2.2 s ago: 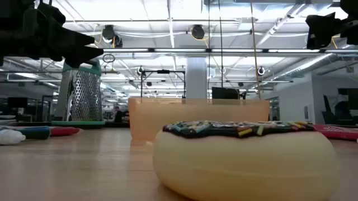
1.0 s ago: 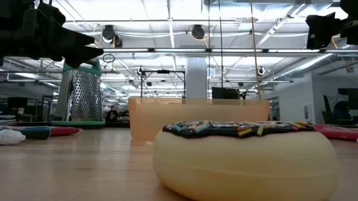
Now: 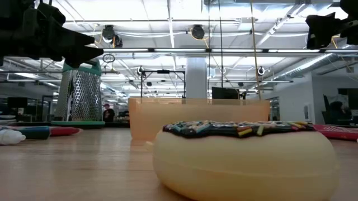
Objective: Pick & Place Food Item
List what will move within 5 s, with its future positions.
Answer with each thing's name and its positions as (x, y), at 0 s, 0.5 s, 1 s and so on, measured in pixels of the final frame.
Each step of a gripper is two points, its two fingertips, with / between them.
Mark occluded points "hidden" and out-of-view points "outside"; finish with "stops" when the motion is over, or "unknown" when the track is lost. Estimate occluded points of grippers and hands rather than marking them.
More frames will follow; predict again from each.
robot's right gripper: (344, 14)/(309, 27) (344, 14)/(309, 27) (344, 14)/(309, 27) (344, 14)/(309, 27) outside/(317, 21) outside (292, 21)/(285, 37) (267, 39)/(274, 45) (266, 99)/(275, 99) (271, 118)/(278, 116) (277, 131)/(283, 127)

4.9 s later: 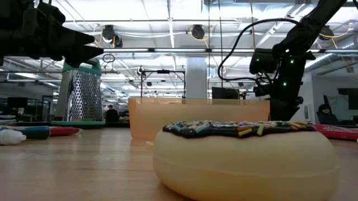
red snack packet: hidden hidden hidden (261, 108) (234, 79) (216, 60) (200, 40) (221, 57) (231, 83) (232, 92) (232, 93)
robot's right gripper: (276, 130)/(283, 126) (279, 131)/(284, 128) (278, 128)/(278, 128) (257, 95)/(257, 95) (237, 57)/(237, 57) (217, 35)/(217, 35) (210, 7)/(210, 7) (226, 27)/(226, 27) (231, 54)/(231, 54) (230, 69)/(230, 69) (230, 69)/(230, 69)

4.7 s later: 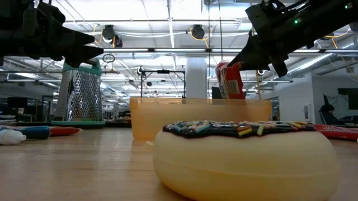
robot's right gripper: (230, 69)/(230, 69) (228, 67)/(229, 68) (226, 64)/(229, 67) (219, 29)/(221, 35) outside (336, 4)/(292, 38) outside/(356, 101) outside outside outside outside

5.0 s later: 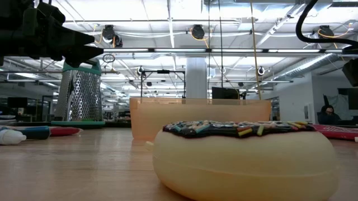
small dark and white wrapped snack: hidden hidden hidden (327, 63) (254, 61) (207, 73) (205, 100) hidden hidden hidden hidden
robot's right gripper: outside outside outside (320, 54)/(312, 61) (231, 50)/(229, 54) (205, 72)/(207, 73) (204, 99)/(206, 99) (206, 103)/(208, 104) (207, 105)/(210, 106) (207, 105)/(210, 106) (205, 95)/(209, 96)

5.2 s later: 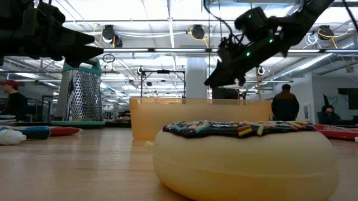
robot's right gripper: (207, 83)/(210, 85) (223, 39)/(223, 46) (282, 12)/(268, 26) outside (357, 118)/(349, 123) (303, 108)/(302, 109) (314, 125)/(312, 122) (316, 131)/(316, 129) (308, 128)/(308, 128) (280, 103)/(280, 103) (268, 46)/(268, 46)

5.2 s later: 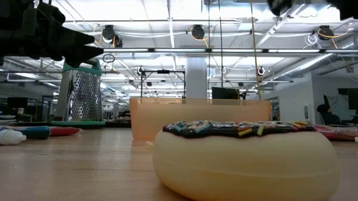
small white wrapped snack: hidden hidden hidden hidden hidden hidden hidden hidden (222, 69) (213, 89) (210, 100)
robot's right gripper: outside outside outside outside outside outside outside (256, 52)/(252, 56) (212, 56)/(213, 58) (209, 89)/(211, 90) (207, 96)/(210, 97)

